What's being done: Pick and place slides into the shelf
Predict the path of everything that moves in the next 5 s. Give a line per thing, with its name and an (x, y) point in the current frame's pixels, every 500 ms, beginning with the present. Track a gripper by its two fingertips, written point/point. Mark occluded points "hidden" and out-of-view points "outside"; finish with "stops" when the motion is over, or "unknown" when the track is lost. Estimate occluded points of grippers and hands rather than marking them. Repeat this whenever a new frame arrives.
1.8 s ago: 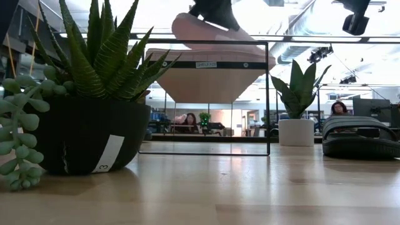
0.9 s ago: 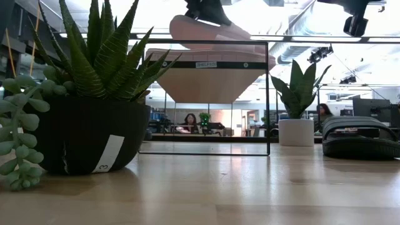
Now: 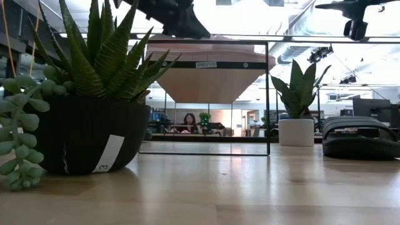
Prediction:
robot's left gripper: (210, 27)/(210, 27) (217, 36)/(217, 36) (223, 44)/(223, 44) (218, 51)/(222, 45) (209, 48)/(212, 42) (197, 28)/(199, 23) (169, 11)/(170, 7) (162, 14)/(162, 11) (156, 11)/(156, 9) stops
robot's right gripper: outside/(314, 8) outside/(314, 8) outside/(313, 9) outside/(313, 9) outside/(312, 10) (313, 2)/(313, 12) (317, 44)/(321, 52) (326, 70)/(331, 78) (340, 88)/(345, 95) (355, 96)/(359, 105) (346, 107)/(350, 120)

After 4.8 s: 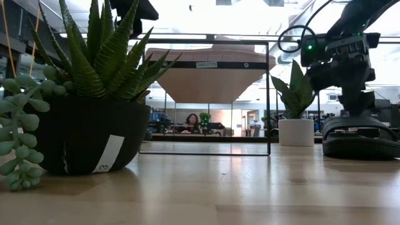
black slide sandal: (362, 138) (362, 138) (361, 138) (354, 138) (353, 134) (359, 117) (353, 84) (346, 69) (337, 44) (328, 19) (295, 10)
robot's left gripper: (159, 8)/(159, 8) (157, 10)/(157, 9) (154, 12)/(154, 12) (154, 12)/(155, 12) (153, 16)/(153, 16) (153, 17)/(153, 17) (153, 19)/(153, 18) stops
robot's right gripper: (351, 102)/(355, 116) (347, 107)/(351, 121) (354, 109)/(358, 124) (355, 114)/(356, 120) (358, 116)/(358, 117) (361, 91)/(361, 91) (348, 62)/(348, 62) (356, 46)/(356, 46) (358, 15)/(358, 15) outside outside

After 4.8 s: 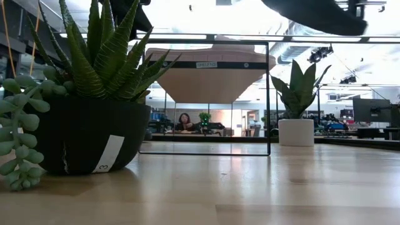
black slide sandal: (312, 8) (271, 13) (245, 29) (213, 34) (217, 47) hidden hidden hidden hidden hidden hidden
robot's left gripper: (152, 21)/(153, 21) (153, 22)/(153, 21) (153, 22)/(153, 21) (149, 24)/(149, 24) (134, 20)/(134, 19) (132, 17)/(132, 16) (132, 17)/(132, 17) (132, 17)/(132, 17) (132, 17)/(132, 17) (128, 21)/(128, 21) (128, 21)/(128, 21)
robot's right gripper: outside outside (242, 13)/(242, 13) (210, 19)/(210, 19) (206, 39)/(206, 39) (203, 51)/(203, 51) (205, 59)/(205, 59) stops

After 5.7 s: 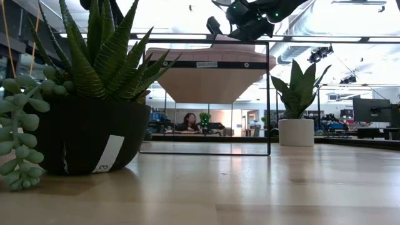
robot's left gripper: (128, 21)/(128, 21) (128, 22)/(128, 21) (131, 25)/(131, 24) (157, 32)/(157, 32) (167, 57)/(167, 57) (171, 64)/(171, 64) (169, 68)/(170, 68) (170, 72)/(170, 72) (173, 82)/(174, 82) stops
robot's right gripper: (202, 61)/(206, 67) (206, 68)/(210, 73) (210, 60)/(214, 65) (223, 57)/(226, 60) (237, 69)/(237, 69) (237, 75)/(237, 75) (236, 81)/(236, 81) (237, 87)/(237, 87) (238, 88)/(238, 88) stops

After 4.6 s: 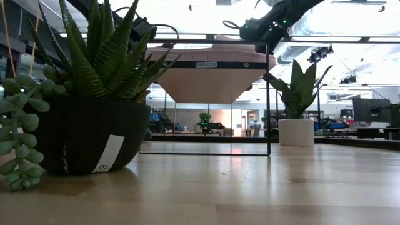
robot's left gripper: (175, 82)/(175, 82) (176, 81)/(176, 81) (174, 82)/(174, 82) (175, 82)/(175, 82) (174, 82)/(174, 82) (176, 76)/(176, 76) (169, 78)/(169, 78) (138, 73)/(138, 73) (125, 53)/(125, 53) (117, 40)/(117, 40) (120, 45)/(120, 45)
robot's right gripper: (239, 88)/(239, 88) (241, 89)/(241, 89) (241, 89)/(241, 89) (241, 89)/(241, 89) (238, 88)/(238, 88) (237, 88)/(237, 88) (227, 81)/(227, 81) (215, 57)/(215, 57) (212, 50)/(212, 50) (208, 32)/(208, 32) (208, 28)/(208, 28)

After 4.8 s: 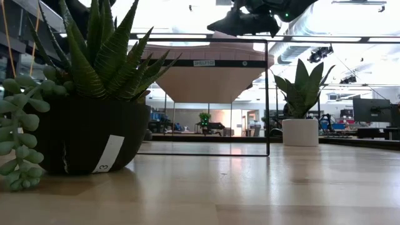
robot's left gripper: (117, 43)/(117, 43) (119, 40)/(119, 40) (106, 49)/(106, 49) (93, 59)/(93, 59) (92, 63)/(100, 58) (91, 85)/(101, 77) (79, 108)/(88, 101) (79, 106)/(88, 99) (83, 110)/(92, 104) (87, 113)/(96, 108) (86, 116)/(95, 111)
robot's right gripper: (208, 28)/(208, 28) (209, 26)/(209, 26) (210, 24)/(210, 24) (209, 25)/(209, 25) (210, 24)/(210, 24) (209, 24)/(209, 24) (206, 19)/(206, 19) (202, 15)/(202, 15) stops

